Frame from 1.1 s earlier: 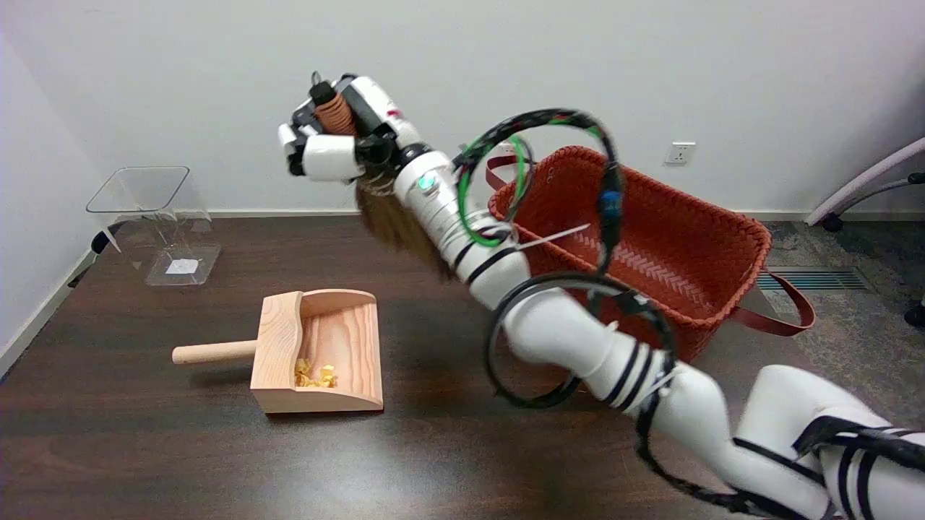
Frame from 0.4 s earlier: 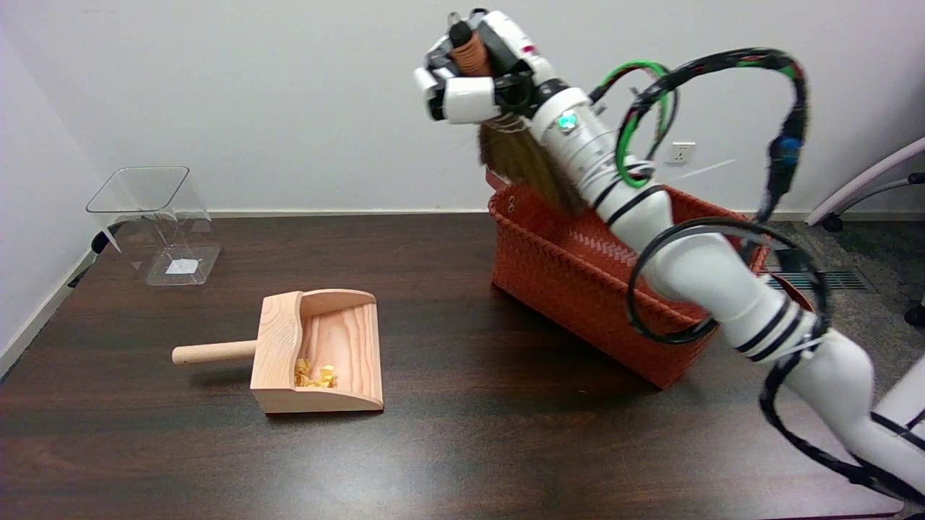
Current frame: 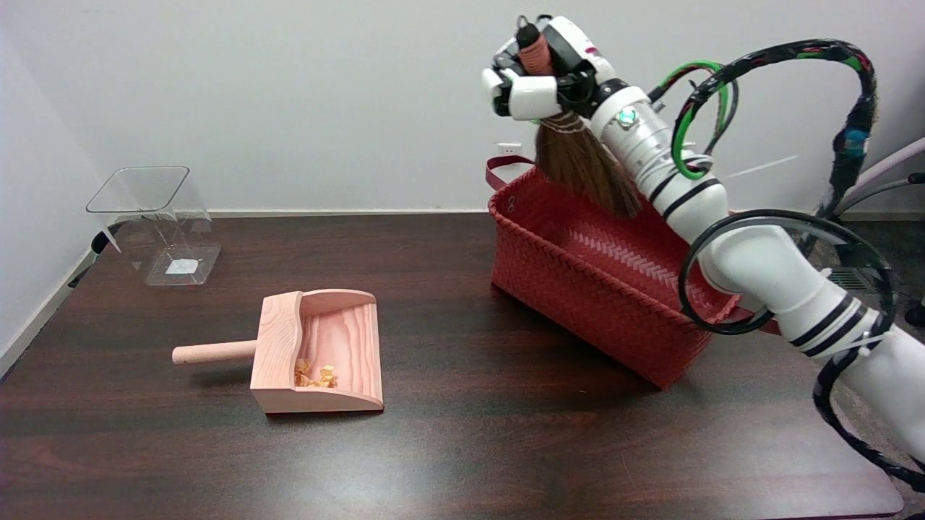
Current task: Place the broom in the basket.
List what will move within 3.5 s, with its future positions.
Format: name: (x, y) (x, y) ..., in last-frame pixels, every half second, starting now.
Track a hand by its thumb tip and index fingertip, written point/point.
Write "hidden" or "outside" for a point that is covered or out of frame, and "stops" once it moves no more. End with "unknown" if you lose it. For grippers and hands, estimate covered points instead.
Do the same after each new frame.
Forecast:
small straw broom: (568, 129) (600, 162) (598, 195) (590, 217) (585, 230) (578, 241) (567, 253) (561, 254)
white robot hand: (487, 74)/(503, 61) (533, 105)/(548, 91) (538, 137)/(552, 124) (530, 155)/(547, 144) (520, 168)/(541, 158) (513, 184)/(530, 167) (516, 200)/(517, 153) (526, 185)/(536, 131)

